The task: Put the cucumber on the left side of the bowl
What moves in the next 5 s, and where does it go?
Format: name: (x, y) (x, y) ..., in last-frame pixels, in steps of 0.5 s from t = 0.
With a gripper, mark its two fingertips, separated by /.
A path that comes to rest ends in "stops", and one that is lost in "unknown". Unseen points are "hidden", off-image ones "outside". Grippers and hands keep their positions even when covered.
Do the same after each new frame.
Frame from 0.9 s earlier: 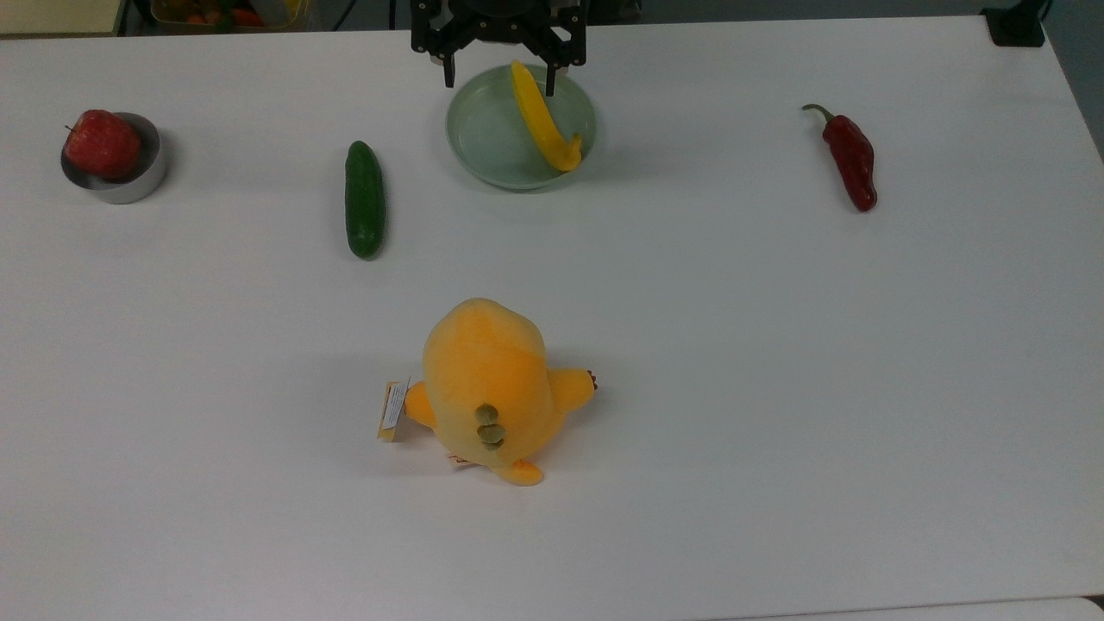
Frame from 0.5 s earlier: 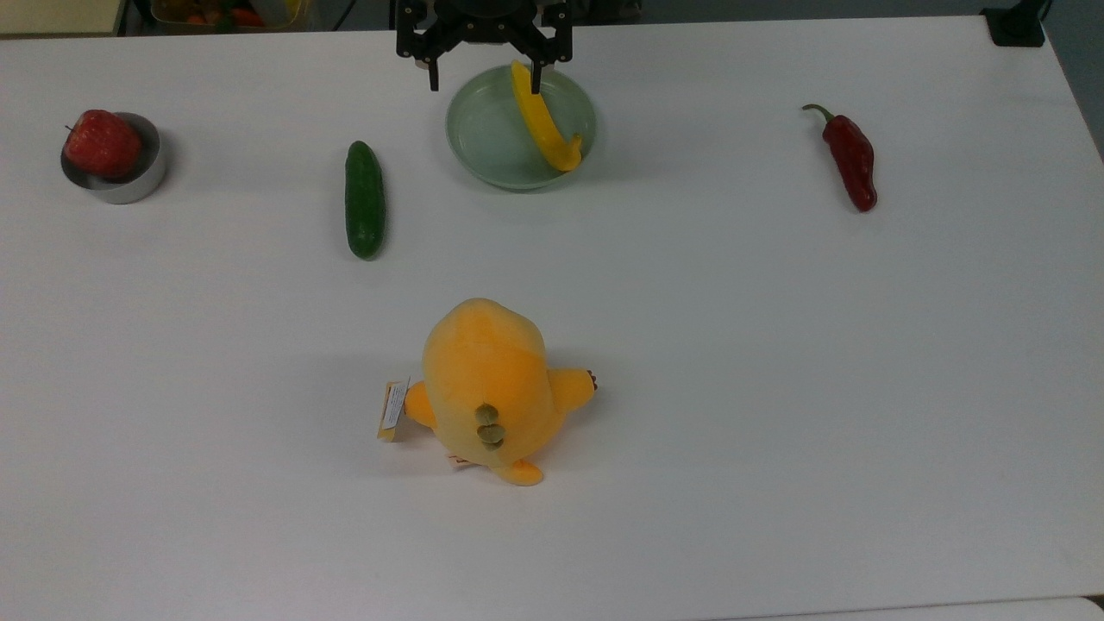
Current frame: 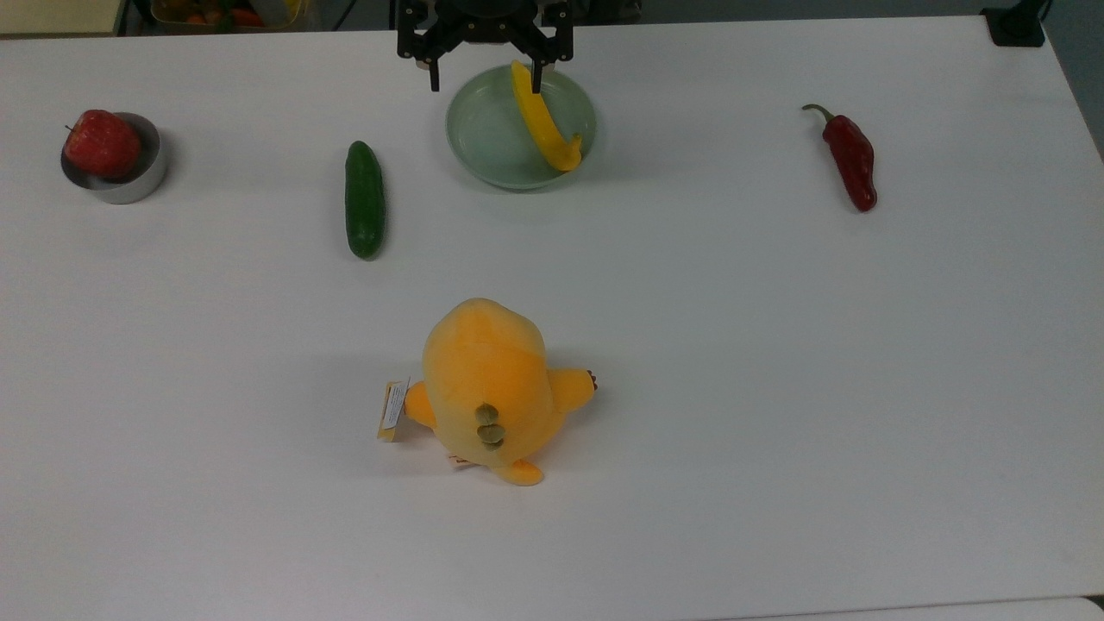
green cucumber: (364, 200) (364, 200) (364, 200) (364, 200) (364, 200) (364, 200) (367, 200) (358, 197) (305, 182) (245, 160) (222, 154)
gripper: (439, 84)/(529, 83) (424, 85)/(513, 86) (382, 100)/(465, 104) (329, 123)/(409, 126) (319, 162)/(394, 163) (329, 176)/(402, 175) (344, 191)/(400, 189) (352, 193)/(387, 192) (290, 177)/(325, 175) (228, 151)/(264, 152) (207, 148)/(244, 150)

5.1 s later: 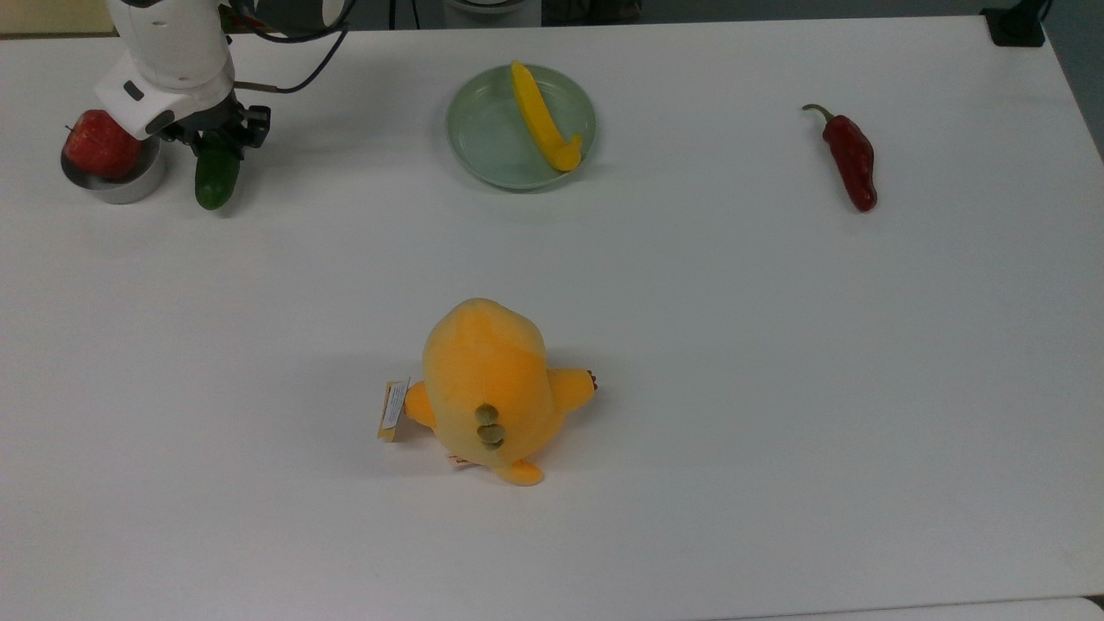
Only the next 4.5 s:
green cucumber: (219, 154) (213, 151) (201, 145) stops
gripper: (205, 148)/(242, 150) (201, 145)/(237, 148) (188, 137)/(224, 140) (165, 133)/(225, 138) (159, 138)/(235, 145) (206, 112)/(285, 130) (299, 77)/(382, 96) (413, 91)/(500, 100) (427, 102)/(513, 107) (448, 102)/(533, 104)

